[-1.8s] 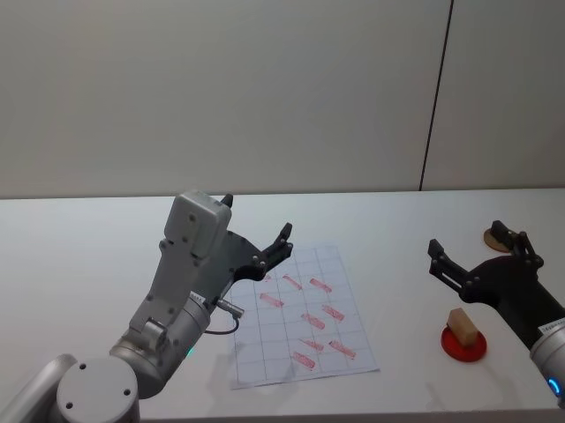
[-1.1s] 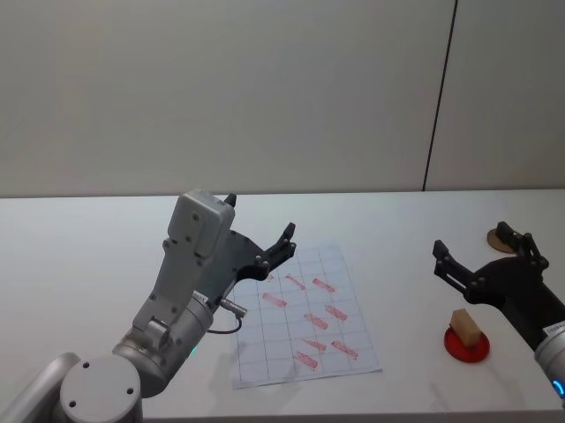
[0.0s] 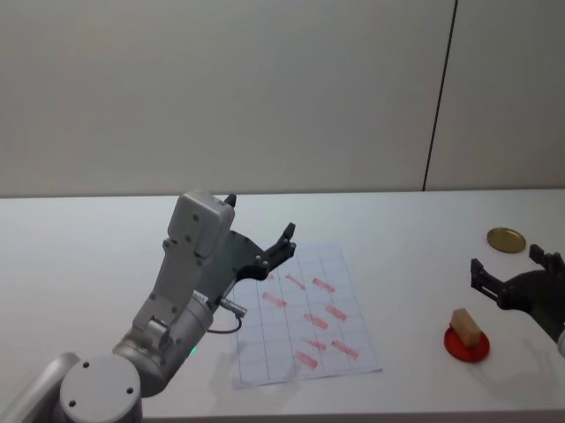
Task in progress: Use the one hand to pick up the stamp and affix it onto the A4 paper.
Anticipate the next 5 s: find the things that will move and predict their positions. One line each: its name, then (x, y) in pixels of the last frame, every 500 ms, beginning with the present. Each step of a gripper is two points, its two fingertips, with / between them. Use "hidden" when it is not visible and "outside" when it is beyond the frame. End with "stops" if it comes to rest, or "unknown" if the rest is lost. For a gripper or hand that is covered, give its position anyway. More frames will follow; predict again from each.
wooden stamp: (465, 328) (465, 327) (464, 327) (463, 326) (464, 326) (464, 327) (463, 310) (461, 288) (439, 264) (395, 268) (365, 272)
robot's right gripper: (471, 265)/(526, 250) (458, 286)/(509, 271) (451, 309)/(500, 293) (447, 322)/(492, 307) (457, 323)/(482, 315) (464, 324)/(474, 321) (462, 327)/(472, 323) (461, 300)/(471, 296) (441, 260)/(451, 255) (391, 267)/(401, 261) (360, 272)/(368, 265)

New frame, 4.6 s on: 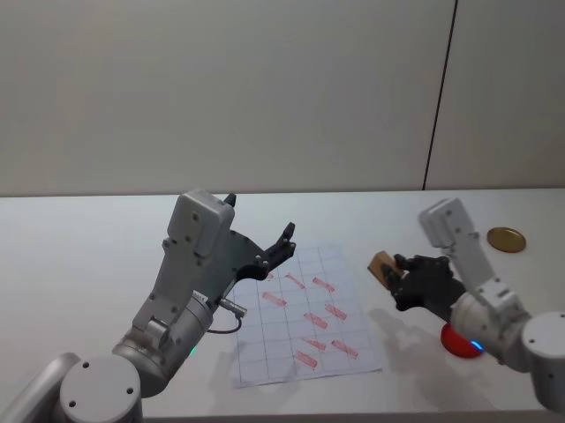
wooden stamp: (386, 270) (359, 272) (340, 279) (338, 285) (336, 290) (336, 293) (335, 292) (332, 290) (331, 267) (341, 240) (375, 239)
robot's right gripper: (383, 269)/(392, 263) (355, 272)/(363, 265) (336, 279)/(344, 271) (329, 289)/(336, 281) (331, 293)/(338, 285) (333, 296)/(340, 288) (331, 294)/(337, 287) (325, 293)/(332, 285) (324, 272)/(331, 264) (331, 236)/(339, 229) (362, 232)/(371, 225)

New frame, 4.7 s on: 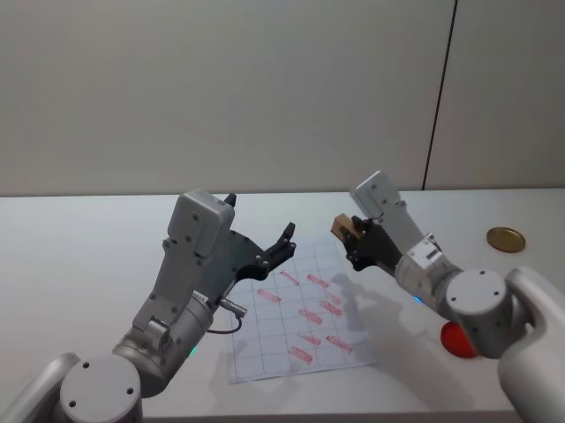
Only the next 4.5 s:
wooden stamp: (348, 231) (392, 244) (435, 261) (459, 295) (474, 323) (476, 328) (477, 325) (475, 327) (473, 330) (471, 333)
robot's right gripper: (341, 231)/(349, 224) (381, 235)/(390, 228) (430, 260)/(440, 253) (462, 300)/(472, 294) (470, 326)/(480, 320) (472, 330)/(481, 324) (472, 323)/(482, 317) (462, 327)/(476, 317) (445, 325)/(480, 303) (454, 306)/(502, 279)

